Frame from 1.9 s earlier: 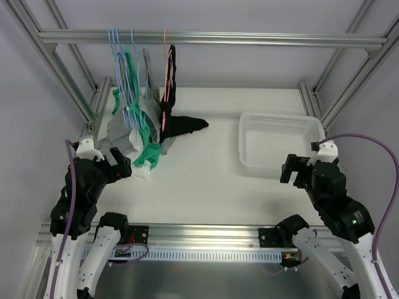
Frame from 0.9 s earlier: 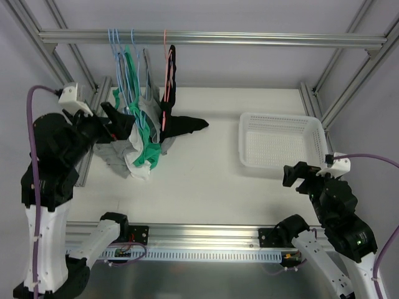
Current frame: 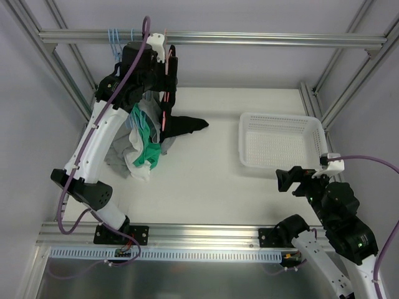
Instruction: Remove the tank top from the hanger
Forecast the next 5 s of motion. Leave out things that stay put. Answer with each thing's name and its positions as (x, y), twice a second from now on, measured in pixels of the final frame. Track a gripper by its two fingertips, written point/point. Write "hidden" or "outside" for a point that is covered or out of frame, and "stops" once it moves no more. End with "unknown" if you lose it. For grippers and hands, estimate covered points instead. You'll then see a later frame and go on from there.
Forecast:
black tank top: (177, 112) (177, 112) (176, 112) (176, 112) (173, 112) (177, 114) (180, 138) (182, 149) (183, 150) (184, 151) (201, 154)
pink hanger: (167, 82) (167, 82) (166, 82) (166, 80) (164, 77) (168, 98) (184, 142) (187, 157) (189, 160) (190, 162) (192, 169)
robot's left gripper: (156, 77)/(177, 80) (160, 78)/(170, 80) (165, 79)/(168, 79) (168, 77)/(168, 77) (166, 73)/(167, 73) (169, 98)/(169, 98) (183, 148)/(184, 148) (185, 162)/(185, 162) (188, 166)/(188, 166) (187, 166)/(187, 166) (190, 175)/(191, 175)
robot's right gripper: (278, 170)/(302, 170) (280, 172)/(304, 172) (281, 173)/(305, 173) (281, 173)/(305, 173) (280, 173)/(304, 173) (267, 162)/(290, 160) (235, 152)/(250, 141) (216, 146)/(229, 135) (215, 139)/(221, 134) (225, 131)/(225, 131) (258, 115)/(258, 115)

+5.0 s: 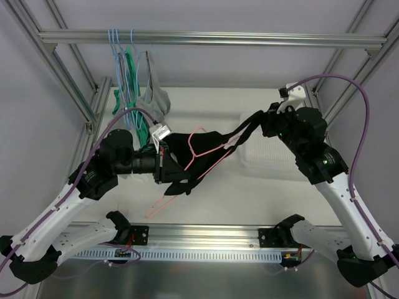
black tank top: (203, 154) (209, 161) (197, 172) (200, 178) stops
pink hanger: (192, 169) (193, 162) (196, 122) (188, 78) (166, 106) (164, 125) (172, 110) (180, 70) (191, 76) (188, 80) (192, 80)
robot's left gripper: (190, 175)/(190, 175) (184, 172)/(184, 172) (185, 143)/(185, 143) (190, 98)/(191, 98) (167, 120)/(167, 120) (169, 144)/(169, 144) (184, 105)/(184, 105) (184, 70)/(184, 70) (194, 75)/(194, 75) (186, 88)/(197, 86) (152, 104)/(175, 103)
robot's right gripper: (259, 114)/(259, 114) (246, 117)/(246, 117) (228, 136)/(228, 136) (227, 169)/(227, 169) (217, 172)/(217, 172) (206, 168)/(223, 162) (222, 164)/(242, 157) (226, 169)/(246, 162) (226, 171)/(245, 164) (218, 179)/(235, 170) (209, 180)/(225, 170)

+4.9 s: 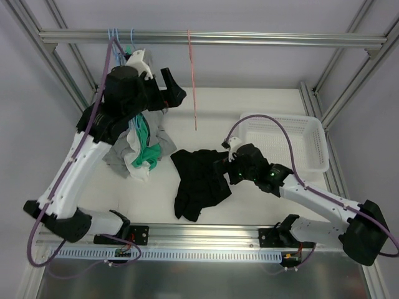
black tank top: (200, 180) (200, 180) (201, 181) (202, 182) (207, 174) (215, 158) (246, 138) (277, 133) (287, 139) (281, 147) (279, 151)
robot's left gripper: (162, 96)/(185, 93) (135, 144)/(158, 147) (126, 160)/(148, 162) (125, 160)/(148, 162) (124, 161)/(146, 163) (121, 161)/(143, 163) stops
robot's right gripper: (212, 180)/(229, 170) (197, 176)/(213, 164) (194, 181)/(209, 169) (204, 177)/(205, 177) (205, 166)/(205, 166) (215, 148)/(215, 148) (253, 116)/(253, 116) (291, 113)/(292, 113) (300, 111)/(301, 111) (293, 133)/(293, 133) (285, 145)/(287, 146)

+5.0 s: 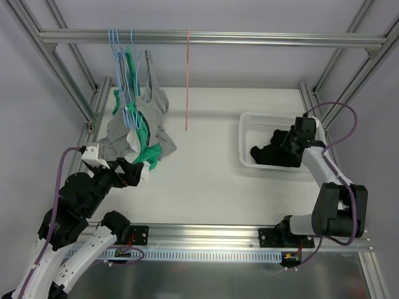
grey tank top: (155, 113) (155, 113) (155, 113) (155, 113) (155, 113) (156, 111) (155, 111) (158, 114) (158, 138) (161, 159) (163, 165)
blue hanger: (140, 81) (140, 81) (140, 81) (140, 81) (142, 81) (145, 79) (143, 79) (150, 93) (153, 136) (162, 174) (164, 184)
robot's left gripper: (119, 161)/(142, 162) (116, 142)/(140, 143) (127, 92)/(156, 94) (131, 75)/(152, 76) (140, 77)/(149, 78) (146, 79)/(146, 79) (141, 74)/(142, 74) (147, 96)/(147, 96) (150, 137)/(150, 137) (163, 183)/(163, 183) (165, 190)/(165, 190)
robot's right gripper: (284, 145)/(288, 147) (291, 121)/(312, 132) (267, 136)/(286, 139) (261, 145)/(278, 146) (258, 147)/(274, 147) (257, 147)/(274, 146) (256, 147)/(272, 145) (248, 149)/(259, 142) (225, 160)/(233, 149) (202, 168)/(214, 156) (191, 167)/(203, 158)

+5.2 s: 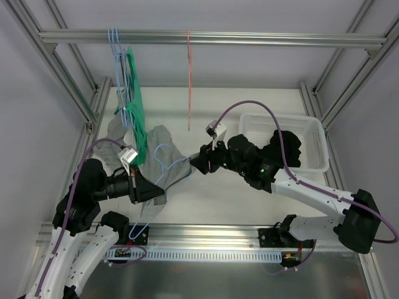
grey tank top: (164, 166) (165, 166) (186, 166) (207, 166) (198, 173) (190, 184) (187, 187) stops
blue hanger: (164, 186) (164, 186) (174, 176) (188, 152) (198, 95) (159, 68) (134, 83) (148, 118) (169, 93) (179, 78) (182, 76)
robot's left gripper: (164, 190)/(164, 190) (165, 190)/(165, 190) (166, 184)/(167, 184) (174, 169)/(174, 170) (185, 126)/(185, 126) (160, 90)/(160, 90) (131, 105)/(131, 106) (150, 132)/(151, 132) (174, 100)/(174, 100) (187, 76)/(188, 76) (188, 74)/(188, 74)
robot's right gripper: (190, 161)/(197, 156) (196, 158)/(196, 158) (234, 132)/(234, 132) (245, 122)/(245, 122) (232, 142)/(232, 142) (219, 182)/(219, 182) (213, 188)/(213, 188) (203, 192)/(214, 184) (204, 188)/(217, 179) (210, 189)/(223, 180) (211, 191)/(225, 181)

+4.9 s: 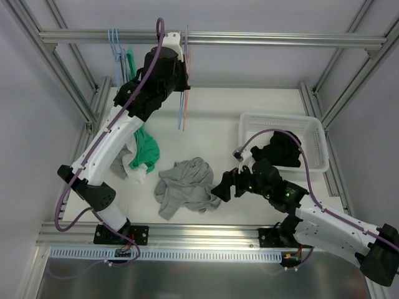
grey tank top: (187, 187) (187, 187) (187, 187) (187, 187) (187, 187) (187, 187) (186, 187) (187, 186) (192, 184) (202, 170) (216, 142)
robot's left gripper: (187, 76)/(188, 76) (184, 71)/(184, 71) (187, 76)/(188, 76) (190, 80)/(192, 80) (164, 92)/(181, 92) (127, 120)/(152, 124) (123, 151)/(147, 154) (118, 153)/(143, 155) (115, 153)/(140, 156) (111, 154)/(137, 155) (110, 154)/(135, 155)
robot's right gripper: (211, 191)/(225, 181) (211, 191)/(225, 181) (211, 191)/(225, 181) (211, 191)/(225, 182) (205, 189)/(219, 179) (188, 184)/(203, 172) (185, 194)/(197, 177) (185, 192)/(188, 188) (197, 185)/(197, 185) (208, 163)/(208, 163) (232, 114)/(232, 114)

